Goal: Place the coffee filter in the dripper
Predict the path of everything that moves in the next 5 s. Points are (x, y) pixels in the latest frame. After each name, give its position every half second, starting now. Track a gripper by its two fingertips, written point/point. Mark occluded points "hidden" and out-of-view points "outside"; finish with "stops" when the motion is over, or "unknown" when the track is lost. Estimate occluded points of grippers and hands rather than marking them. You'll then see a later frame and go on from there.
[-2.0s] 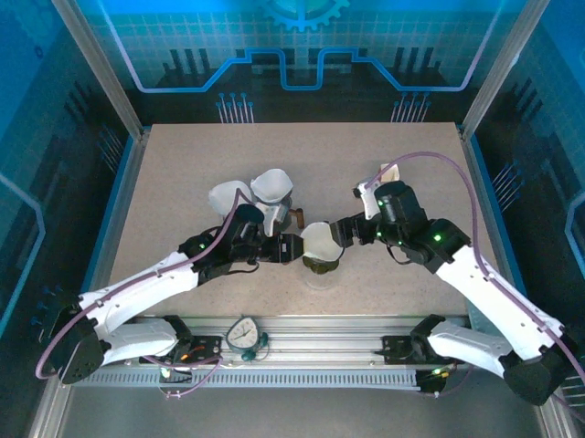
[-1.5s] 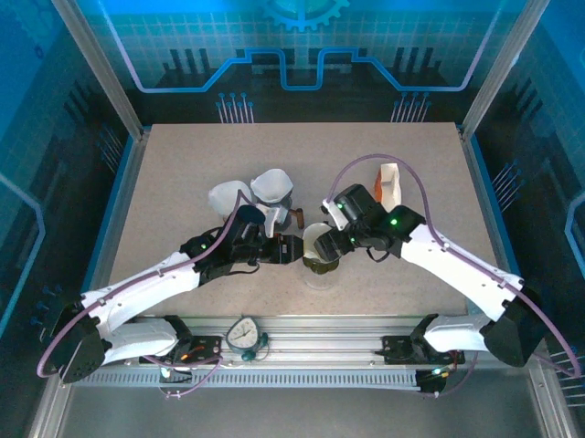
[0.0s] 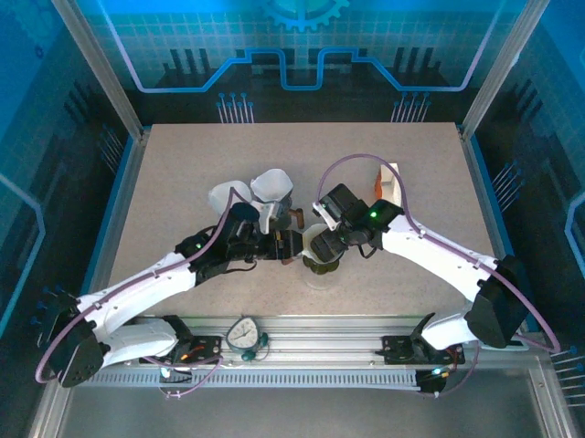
robot's left gripper: (289, 243)/(304, 243) (293, 247)/(306, 246) (301, 243)/(309, 242) (301, 246)/(305, 246) (302, 247)/(306, 246) (299, 247)/(309, 246) (293, 245)/(311, 242) (271, 231)/(297, 228) (213, 208)/(241, 198) (184, 219)/(194, 198) (208, 220)/(210, 210)
robot's right gripper: (321, 247)/(347, 228) (321, 248)/(347, 229) (320, 248)/(345, 229) (320, 249)/(346, 229) (323, 235)/(353, 215) (331, 224)/(362, 207) (333, 222)/(366, 205) (341, 217)/(374, 201) (346, 220)/(380, 206) stops

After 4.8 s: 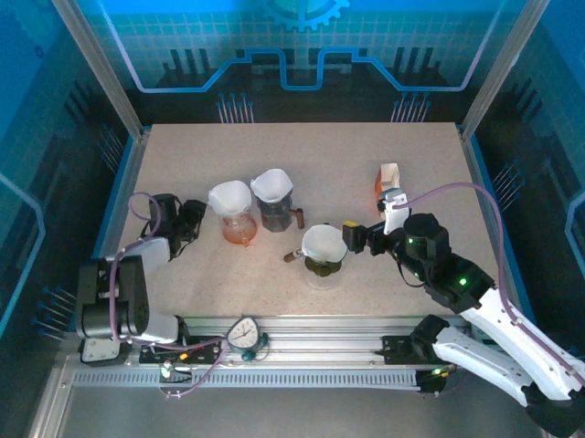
robot's left gripper: (200, 221)/(204, 208) (217, 220)/(220, 210) (225, 220)/(228, 211) (228, 219)/(230, 211) (229, 224)/(232, 213) (210, 241)/(216, 225) (170, 218)/(190, 193) (172, 210)/(201, 201) (184, 208)/(214, 205) stops
robot's right gripper: (347, 221)/(380, 208) (347, 220)/(381, 207) (347, 220)/(381, 207) (346, 221)/(380, 208) (346, 221)/(379, 208) (346, 221)/(379, 208) (347, 220)/(381, 207) (349, 217)/(382, 205) (350, 218)/(384, 207) (369, 203)/(405, 201) (380, 204)/(414, 202)

